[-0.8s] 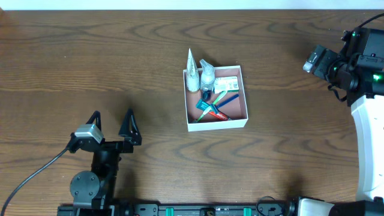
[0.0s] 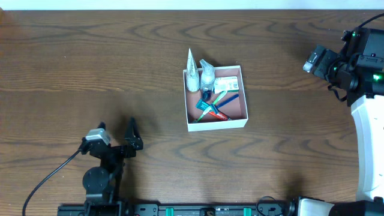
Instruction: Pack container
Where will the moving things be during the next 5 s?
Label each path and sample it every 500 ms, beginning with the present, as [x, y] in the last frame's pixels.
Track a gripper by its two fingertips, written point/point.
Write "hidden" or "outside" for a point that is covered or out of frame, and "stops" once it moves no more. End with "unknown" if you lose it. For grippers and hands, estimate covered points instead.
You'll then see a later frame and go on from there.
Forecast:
robot's right gripper: [310, 57]/[339, 71] [310, 57]/[339, 71] [310, 57]/[339, 71] [308, 54]/[339, 68] [307, 81]/[343, 89] [301, 97]/[332, 99] [297, 109]/[321, 113] [287, 115]/[315, 119] [273, 123]/[306, 117] stops

